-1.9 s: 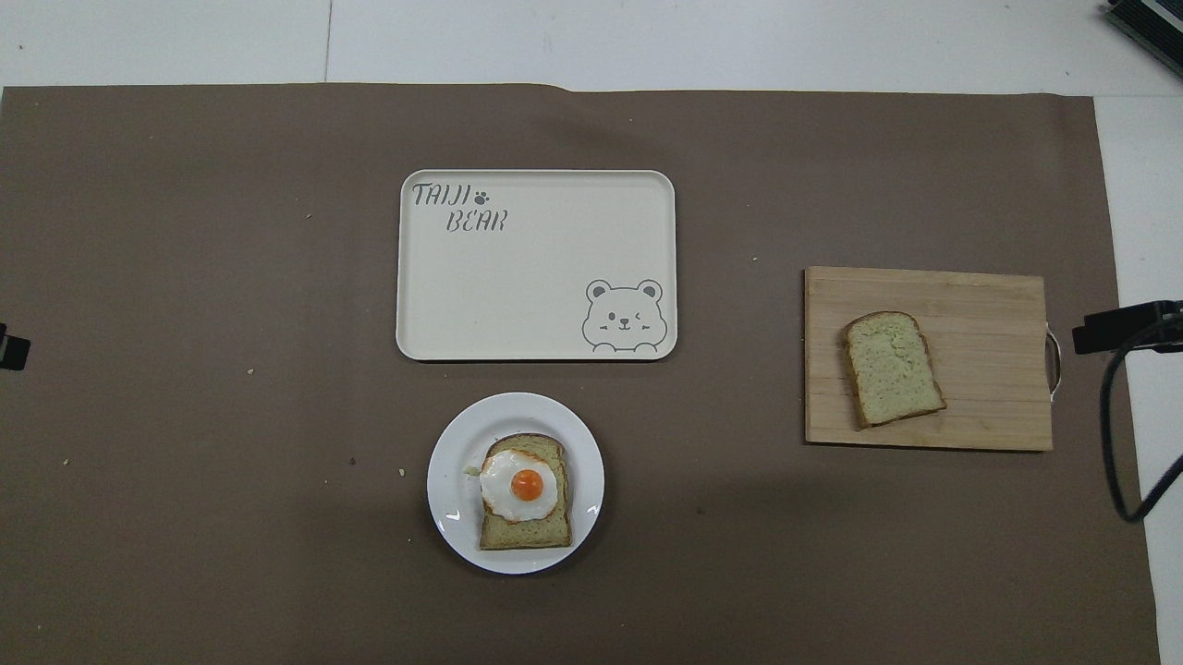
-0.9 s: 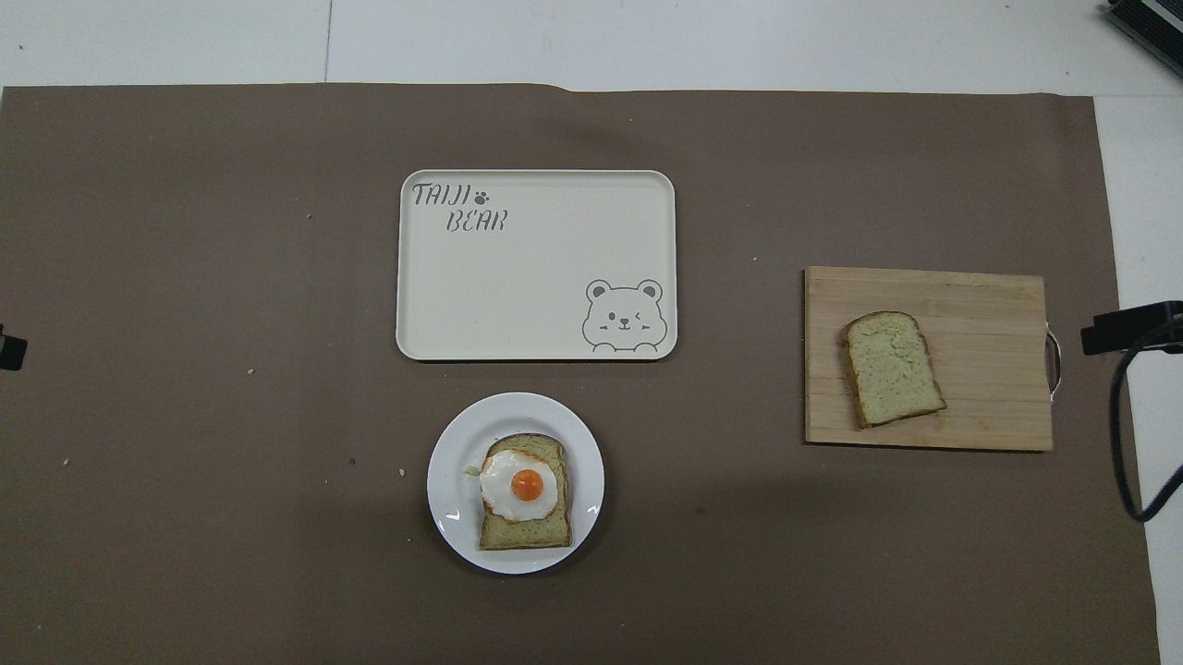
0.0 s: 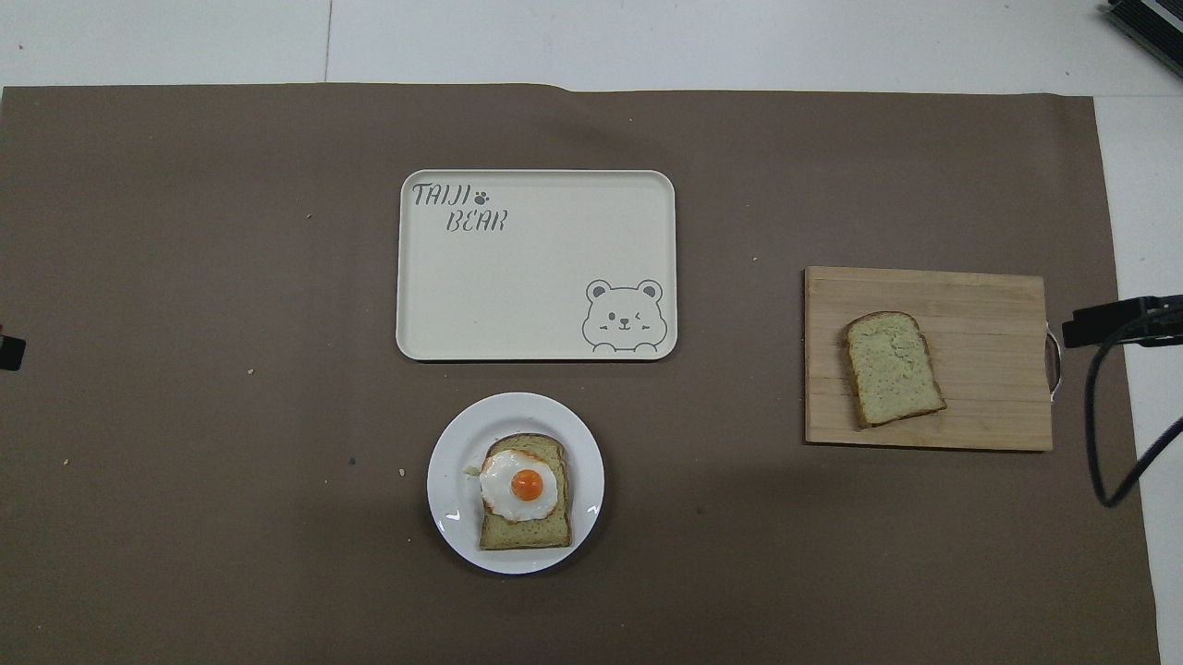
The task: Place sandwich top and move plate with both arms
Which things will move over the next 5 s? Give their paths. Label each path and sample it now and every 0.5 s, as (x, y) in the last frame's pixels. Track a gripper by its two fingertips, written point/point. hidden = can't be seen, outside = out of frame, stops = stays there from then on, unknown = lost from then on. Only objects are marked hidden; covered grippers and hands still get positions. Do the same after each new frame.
robot's right gripper: (1165, 332)/(1062, 335) (1129, 328)/(1032, 332) (1068, 309)/(983, 312) (1045, 300)/(965, 301) (1001, 300)/(930, 302) (962, 321)/(903, 333) (956, 341)/(900, 354) (925, 354)/(903, 359) (919, 355)/(910, 357) (925, 344)/(920, 345) (915, 354)/(910, 355)

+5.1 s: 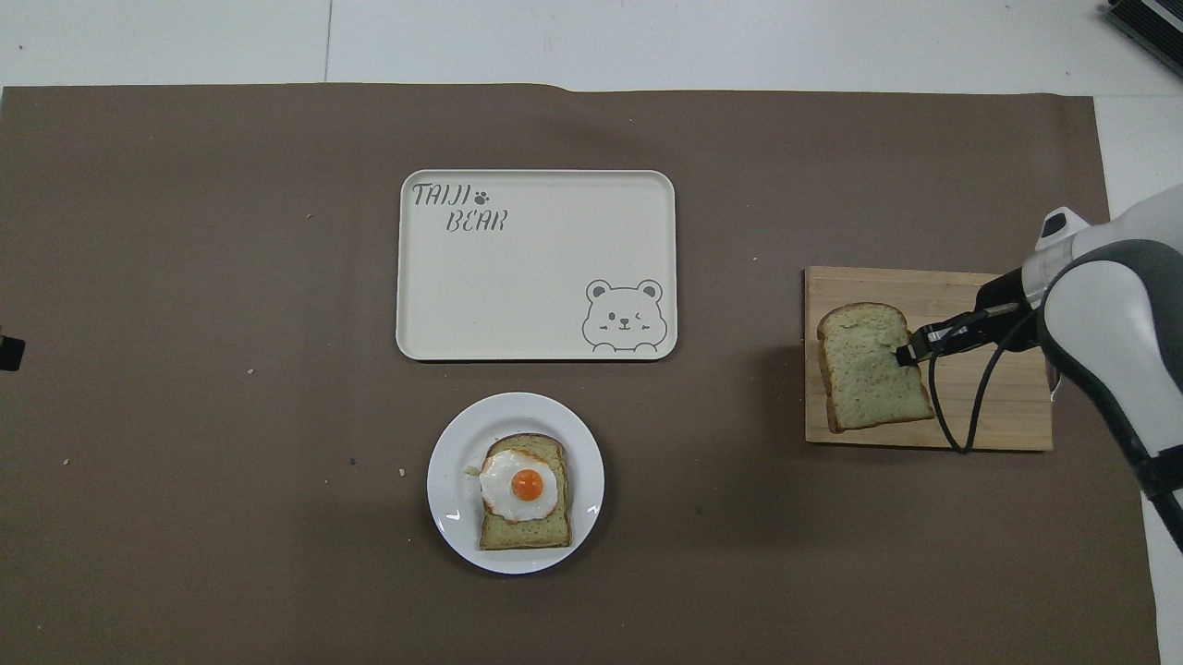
plain bread slice: (872, 368) (797, 382) (687, 398) (581, 431) (531, 476) (520, 501) stops
robot's right gripper: (906, 356)/(900, 357) (826, 368)/(821, 370) (708, 384)/(702, 385) (617, 416)/(610, 417) (569, 470)/(562, 471) (555, 494)/(548, 495) (554, 490)/(548, 491) (554, 490)/(548, 491) (572, 485)/(528, 491) (607, 444)/(538, 453) (697, 387)/(623, 388)

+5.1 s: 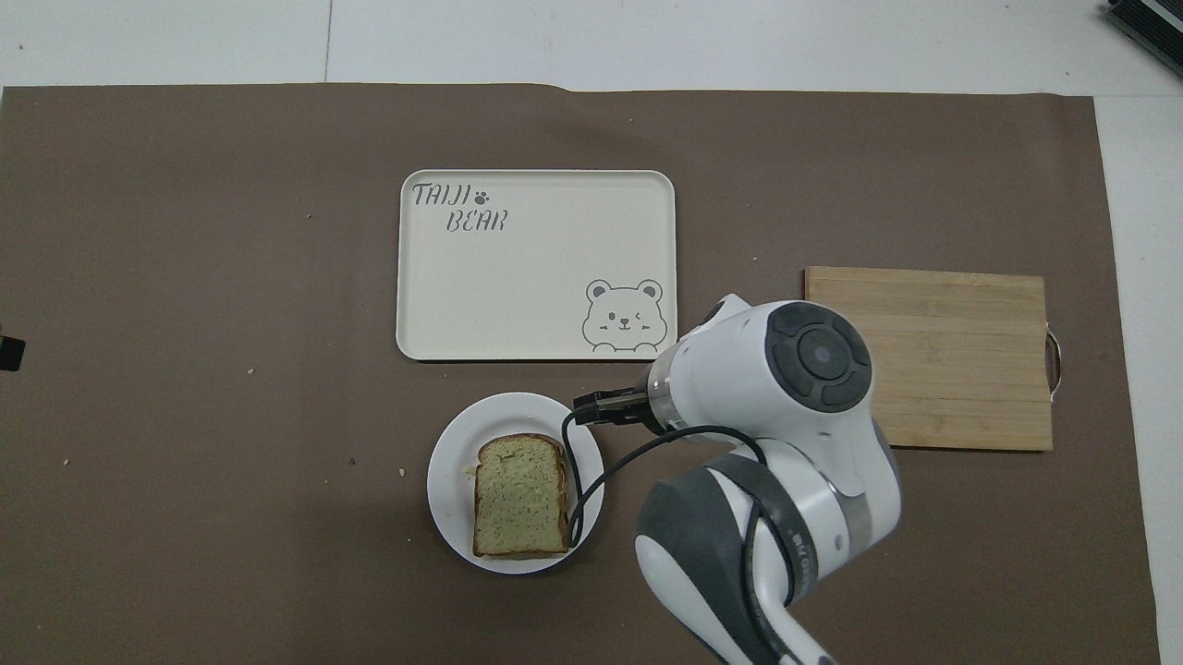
robot's left gripper: (8, 357)/outside (8, 357)/outside (8, 357)/outside (8, 357)/outside (8, 357)/outside (8, 357)/outside (3, 357)/outside outside outside outside (42, 369)/outside
robot's right gripper: (720, 370)/(647, 368) (833, 306)/(758, 289) (950, 294)/(859, 285) (1084, 322)/(984, 305) (1162, 331)/(1057, 320) (1150, 330)/(1045, 324) outside/(1083, 352) stops

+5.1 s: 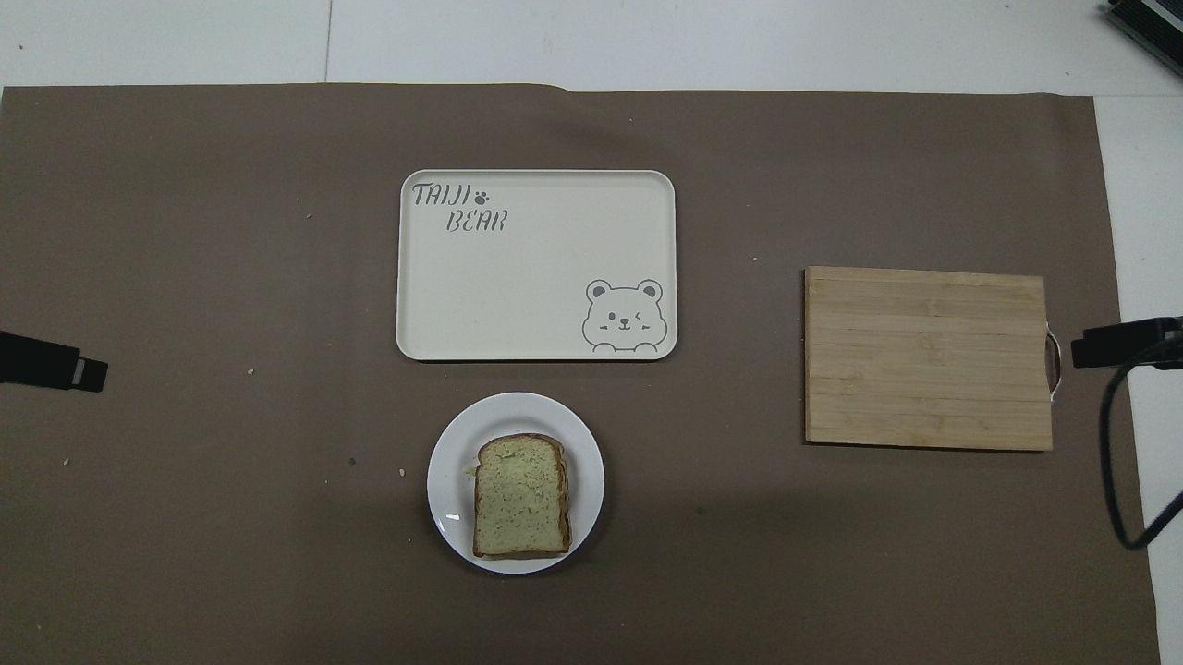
plain bread slice: (521, 497) (521, 497) (521, 497) (521, 497) (521, 497) (521, 497) (521, 497) (521, 497) (510, 499) (498, 493) (486, 431)
white round plate: (516, 482) (516, 482) (516, 482) (516, 482) (516, 482) (516, 482) (516, 482) (516, 482) (508, 469) (500, 451) (489, 387)
bread slice with fried egg: (525, 491) (525, 491) (525, 491) (525, 491) (525, 491) (525, 491) (525, 491) (525, 491) (519, 481) (513, 464) (504, 400)
robot's left gripper: (92, 377)/outside (329, 411)/(261, 401) (399, 462)/(353, 447) (419, 483)/(385, 465) (445, 480)/(422, 470) (445, 487)/(431, 480) (450, 492)/(439, 486) (461, 499)/(454, 496) (454, 498)/(453, 497) (436, 470)/(436, 469) (419, 384)/(418, 385)

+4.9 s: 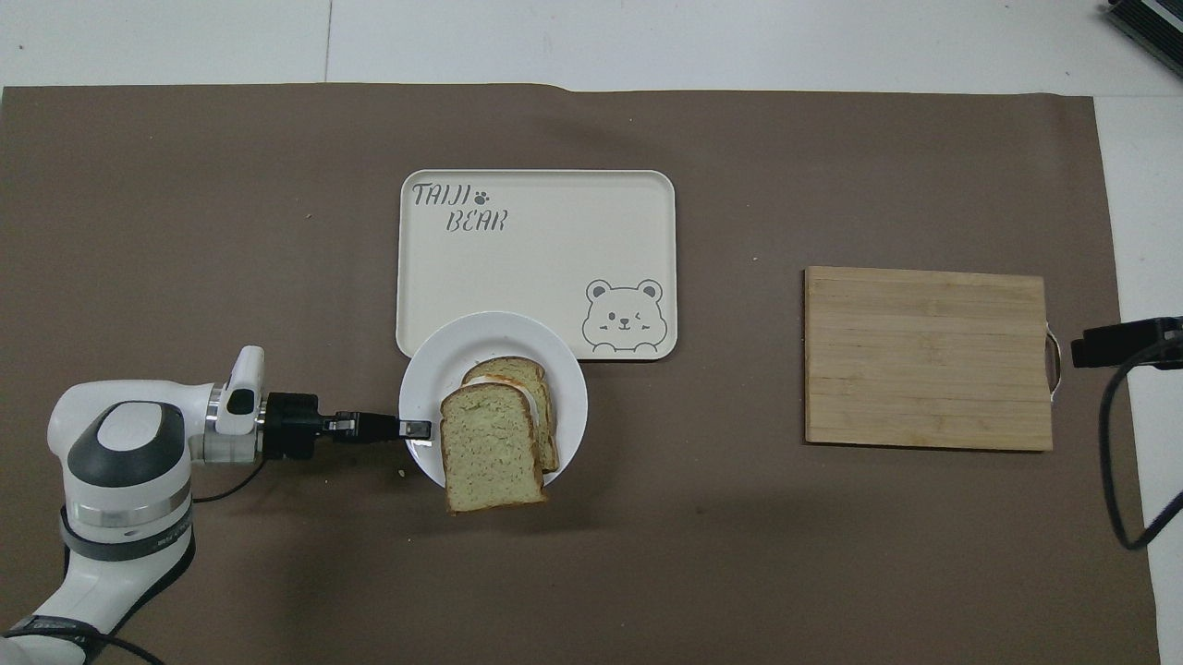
plain bread slice: (490, 449) (478, 351) (510, 283) (521, 258) stops
white round plate: (494, 405) (477, 312) (504, 247) (512, 222) (516, 224) (520, 229) stops
bread slice with fried egg: (508, 417) (494, 325) (521, 260) (529, 235) (532, 238) stops
robot's left gripper: (423, 398)/(423, 399) (413, 322)/(412, 323) (454, 271)/(453, 272) (455, 243)/(454, 244) (466, 253)/(464, 255) (466, 255)/(455, 263) (411, 240)/(394, 244) (268, 208)/(242, 206) (117, 248)/(72, 238) (66, 312)/outside (79, 354)/outside

